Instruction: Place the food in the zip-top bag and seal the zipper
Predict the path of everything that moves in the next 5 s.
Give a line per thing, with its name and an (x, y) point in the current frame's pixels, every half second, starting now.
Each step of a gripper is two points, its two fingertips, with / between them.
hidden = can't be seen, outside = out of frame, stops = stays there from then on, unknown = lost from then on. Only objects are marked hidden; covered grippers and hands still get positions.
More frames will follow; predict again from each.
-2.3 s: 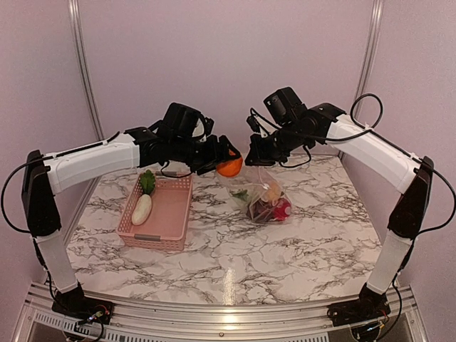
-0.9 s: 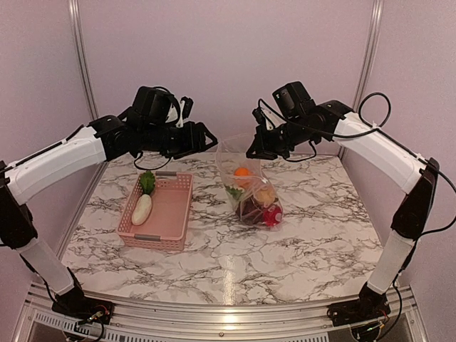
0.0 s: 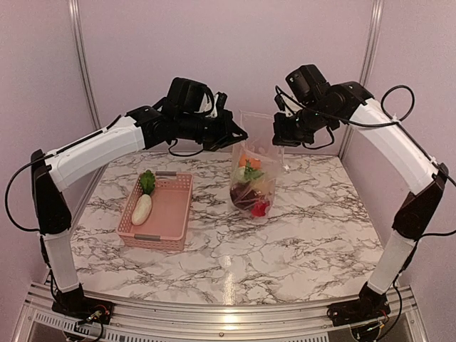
orange toy fruit: (249, 163) (265, 167) (257, 173) (247, 180) (246, 180) stops
white radish with green leaves: (143, 201) (143, 201) (143, 201) (143, 201) (143, 201) (143, 201) (143, 201) (143, 201) (146, 197) (158, 162) (187, 141)
clear zip-top bag: (255, 167) (269, 171) (260, 179) (250, 185) stops
red toy fruit: (260, 207) (278, 208) (282, 205) (278, 207) (277, 207) (277, 207) (277, 207) (277, 207) (277, 207) (275, 209) (273, 209)
yellow toy fruit: (262, 187) (278, 187) (275, 186) (268, 189) (266, 190) (265, 191) stops
dark purple toy fruit: (243, 196) (260, 198) (262, 203) (258, 209) (256, 209) (257, 210) (257, 211) (257, 211) (257, 211) (254, 211) (251, 211)
pale green leafy toy vegetable: (247, 175) (261, 178) (252, 187) (243, 196) (241, 197) (241, 198) (242, 199) (242, 199) (242, 199) (239, 197) (239, 194)
robot's left gripper: (245, 137)/(245, 137) (257, 140)/(259, 139) (203, 157)/(229, 153) (137, 153)/(166, 150) (132, 181)/(160, 183) (131, 199)/(153, 202) (132, 208)/(152, 212) (133, 212)/(151, 217) (137, 213)/(151, 217) (150, 178)/(165, 177) (186, 146)/(195, 137)
robot's right gripper: (274, 142)/(274, 142) (288, 133)/(288, 133) (255, 157)/(255, 157) (241, 162)/(241, 162) (240, 161)/(240, 161) (241, 164)/(241, 164) (243, 165)/(243, 165) (244, 164)/(244, 164) (244, 165)/(244, 165) (244, 163)/(244, 163) (242, 158)/(242, 158)

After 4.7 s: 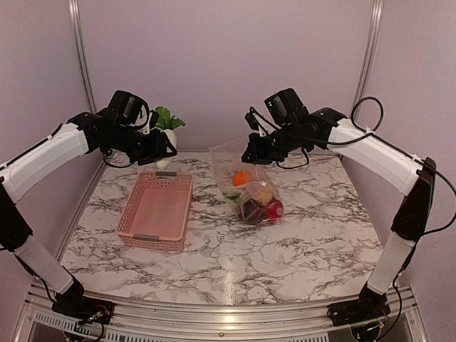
orange toy fruit: (242, 180) (244, 178) (246, 175) (245, 175) (249, 175) (243, 175) (243, 176) (242, 177) (240, 180) (240, 180) (231, 171)
white radish with green leaves: (165, 140) (203, 142) (225, 157) (232, 162) (238, 166) (233, 170) (232, 174) (230, 176) (225, 181) (224, 182) (221, 170)
clear zip-top bag: (245, 184) (249, 183) (250, 180) (249, 178) (251, 179) (247, 178) (247, 180) (246, 181) (243, 185) (242, 186) (235, 176)
red toy fruit: (273, 209) (272, 209) (271, 210) (269, 211) (273, 211) (266, 214) (268, 215) (269, 216) (268, 216) (268, 217) (256, 212)
yellow toy fruit: (263, 194) (263, 192) (264, 191) (262, 191) (266, 191) (261, 193) (263, 193) (263, 194) (262, 195) (262, 195) (251, 190)
dark purple toy fruit: (252, 212) (251, 210) (249, 207) (246, 206) (251, 207) (244, 208) (246, 209) (247, 211) (246, 213) (246, 214) (233, 207)
pale green leafy toy vegetable: (238, 196) (240, 193) (241, 190) (239, 189) (241, 189) (236, 189) (237, 190) (236, 191) (233, 196) (232, 197) (223, 187)
robot's left gripper: (163, 158)/(176, 154) (205, 150)/(212, 138) (226, 180)/(233, 164) (235, 176)/(239, 157) (240, 163)/(240, 140) (248, 129)/(250, 92) (196, 128)/(216, 111) (202, 155)/(214, 149) (207, 163)/(213, 160) (200, 163)/(211, 160) (211, 164)/(211, 164)
robot's right gripper: (243, 160)/(243, 160) (246, 155)/(246, 155) (253, 151)/(253, 151) (254, 149)/(254, 149) (255, 147)/(255, 147) (256, 147)/(256, 147) (255, 148)/(255, 148) (250, 150)/(250, 150) (242, 156)/(242, 156) (241, 157)/(241, 157) (237, 158)/(237, 158)

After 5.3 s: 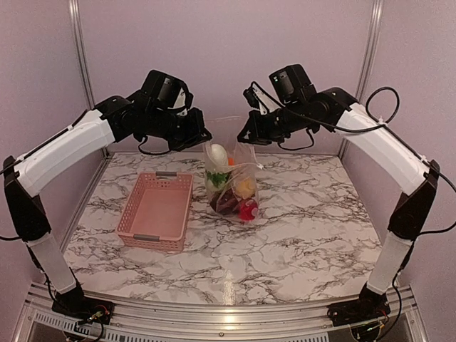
orange toy fruit: (226, 165) (232, 171) (224, 180) (217, 184) (217, 183) (218, 185) (219, 190) (219, 195) (218, 204) (217, 214) (217, 212)
white radish with green leaves: (219, 162) (229, 163) (237, 172) (241, 176) (239, 177) (236, 178) (234, 178) (232, 179) (231, 187) (230, 196) (229, 197)
clear zip-top bag: (231, 170) (241, 175) (239, 180) (236, 182) (236, 181) (235, 183) (233, 189) (233, 195) (235, 203) (237, 208) (238, 206)
red toy fruit: (248, 209) (261, 214) (254, 219) (246, 221) (246, 221) (247, 223) (251, 228) (253, 233) (257, 239) (263, 244) (262, 243)
yellow toy fruit: (244, 187) (258, 192) (249, 198) (240, 202) (241, 203) (242, 204) (244, 206) (246, 209) (247, 215) (249, 221) (247, 220)
dark purple toy fruit: (224, 202) (238, 207) (235, 212) (229, 216) (229, 215) (229, 217) (231, 222) (233, 227) (238, 234) (243, 241) (243, 239)
pale green leafy toy vegetable: (217, 181) (230, 185) (230, 191) (228, 194) (228, 194) (227, 195) (227, 199) (227, 204) (229, 211) (231, 218) (232, 217)
robot's left gripper: (210, 138)/(210, 138) (214, 141)/(214, 141) (216, 145)/(216, 145) (220, 151)/(220, 151) (222, 144)/(222, 144) (212, 140)/(217, 135) (198, 135)/(209, 144) (223, 143)/(229, 165) (231, 167)/(233, 182) (232, 179)/(232, 182) (236, 173)/(236, 173)
robot's right gripper: (239, 140)/(239, 140) (247, 140)/(247, 140) (258, 142)/(259, 143) (272, 156)/(281, 157) (271, 174)/(280, 171) (262, 169)/(263, 168) (247, 163)/(248, 162) (245, 177)/(246, 176) (249, 176)/(250, 175) (253, 178)/(254, 176) (260, 181)/(265, 175)

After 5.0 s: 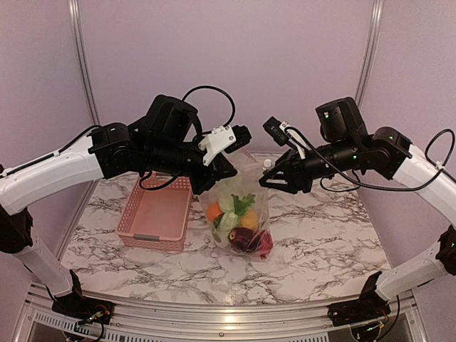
orange toy fruit: (217, 212) (217, 214) (218, 217) (219, 219) (220, 225) (222, 230) (223, 232) (223, 234) (225, 232) (228, 228) (228, 229)
white radish with green leaves: (229, 197) (228, 196) (228, 195) (226, 196) (225, 202) (225, 207) stops
clear zip-top bag: (238, 206) (236, 206) (235, 205) (234, 207) (235, 212) (237, 217) (239, 219) (238, 219) (240, 213) (243, 206) (244, 203)
red toy fruit: (262, 243) (265, 242) (268, 240) (271, 240) (274, 244) (276, 247) (278, 250) (278, 248) (278, 240) (278, 230) (275, 227)
yellow toy fruit: (247, 220) (249, 220) (251, 220) (252, 220) (254, 224) (256, 228) (258, 230) (258, 230) (258, 226) (258, 221) (257, 217)
dark purple toy fruit: (243, 239) (246, 238) (249, 238) (252, 239) (253, 244) (256, 248) (257, 251) (259, 251) (263, 244) (269, 235) (271, 231)
pale green leafy toy vegetable: (232, 217) (234, 218) (235, 219) (235, 221) (236, 225) (238, 229) (239, 231) (240, 232) (244, 228) (248, 222) (250, 218)
robot's left gripper: (236, 173)/(236, 173) (238, 171)/(238, 171) (238, 171)/(238, 171) (240, 128)/(252, 148) (259, 148)/(266, 162) (259, 159)/(264, 171) (261, 163)/(265, 173) (264, 169)/(266, 174) (262, 171)/(263, 174) (244, 167)/(245, 169) (224, 174)/(225, 176)
robot's right gripper: (260, 181)/(265, 175) (264, 168)/(266, 166) (266, 163)/(266, 163) (263, 166)/(263, 166) (262, 175)/(262, 175) (262, 176)/(262, 176) (263, 177)/(263, 177) (264, 179)/(264, 179) (268, 176)/(268, 176) (278, 161)/(278, 161) (281, 158)/(281, 158)

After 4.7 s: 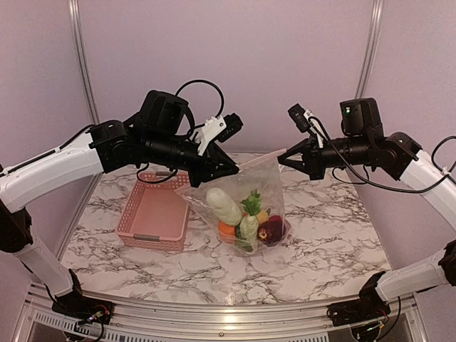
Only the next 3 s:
orange toy fruit: (229, 227) (228, 231) (227, 232) (227, 231) (227, 230) (233, 209) (236, 188)
white radish with green leaves: (226, 209) (227, 209) (224, 211) (224, 210) (224, 208) (229, 189) (229, 189)
clear zip-top bag: (244, 204) (244, 203) (242, 202) (242, 202) (243, 202) (247, 183) (246, 181)
red toy fruit: (279, 227) (273, 227) (268, 229) (264, 231) (261, 233) (254, 220) (263, 186)
yellow toy fruit: (259, 219) (256, 217) (256, 217) (256, 217) (257, 217) (260, 198) (259, 178)
dark purple toy fruit: (271, 232) (271, 230) (269, 231) (269, 233) (269, 233) (272, 212) (269, 190)
pale green leafy toy vegetable: (250, 219) (250, 217) (249, 216) (249, 215) (250, 215) (253, 194) (252, 185)
robot's left gripper: (235, 168)/(236, 170) (216, 177)/(217, 179) (198, 182)/(199, 184) (194, 184)/(195, 186) (192, 183)/(193, 185) (199, 162)/(201, 164) (205, 152)/(211, 159)
robot's right gripper: (280, 159)/(280, 159) (281, 157)/(281, 157) (280, 158)/(280, 158) (280, 159)/(280, 159) (281, 159)/(281, 159) (283, 145)/(283, 145) (280, 143)/(286, 141)

